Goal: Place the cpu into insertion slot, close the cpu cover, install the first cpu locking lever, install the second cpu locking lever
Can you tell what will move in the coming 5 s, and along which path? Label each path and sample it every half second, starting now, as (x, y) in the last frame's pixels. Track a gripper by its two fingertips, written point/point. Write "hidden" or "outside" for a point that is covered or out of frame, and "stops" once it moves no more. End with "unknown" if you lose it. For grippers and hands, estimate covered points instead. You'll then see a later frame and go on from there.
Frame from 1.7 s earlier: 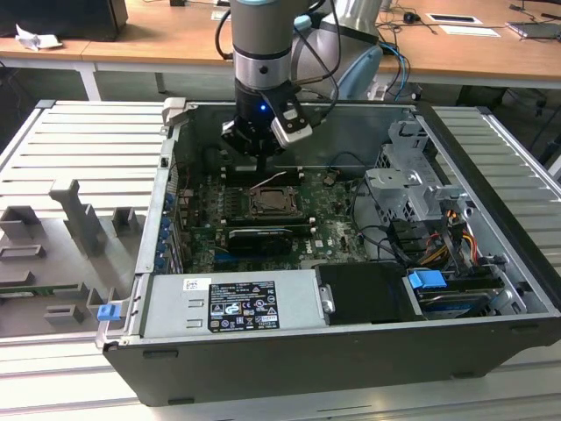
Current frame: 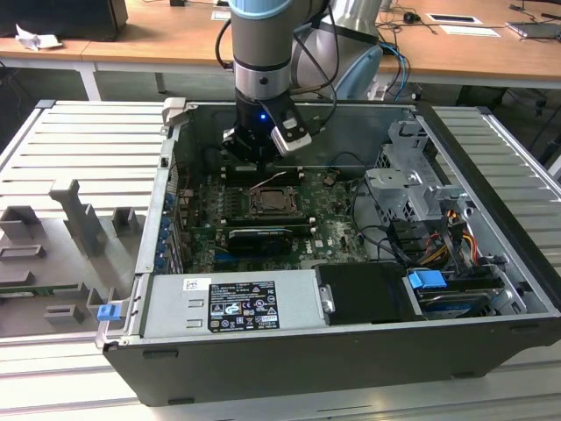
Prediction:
gripper: (261, 179)/(261, 179) (261, 179)/(261, 179) (262, 180)/(262, 180) (267, 180)/(266, 180) (267, 180)/(267, 180) (268, 180)/(268, 180) (271, 180)/(271, 180) (273, 181)/(272, 181) (273, 181)/(272, 181) (274, 181)/(273, 181) (278, 183)/(277, 183)

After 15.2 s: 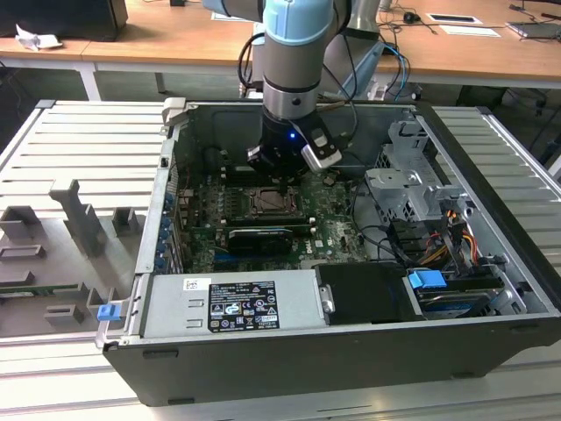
gripper: (282, 193)/(282, 193) (283, 189)/(282, 189) (283, 186)/(283, 186) (283, 188)/(283, 188) (284, 193)/(284, 193) (284, 200)/(284, 200) (285, 205)/(284, 205) (285, 208)/(285, 208) (286, 207)/(285, 207) (285, 208)/(285, 208) (276, 210)/(275, 211)

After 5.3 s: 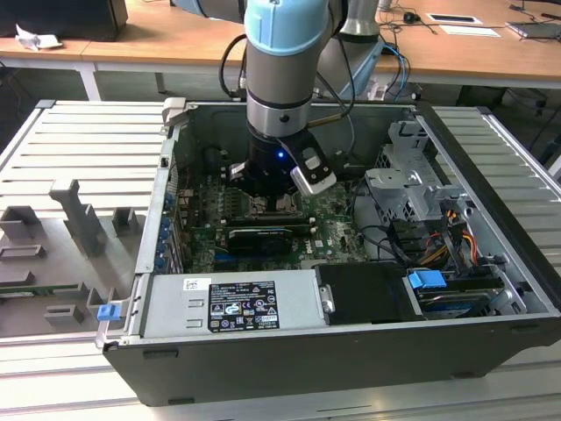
gripper: (271, 211)/(271, 212) (271, 214)/(270, 214) (271, 215)/(270, 215) (270, 216)/(269, 216) (263, 216)/(263, 216) (260, 217)/(259, 217) (257, 218)/(257, 218) (253, 218)/(253, 218) stops

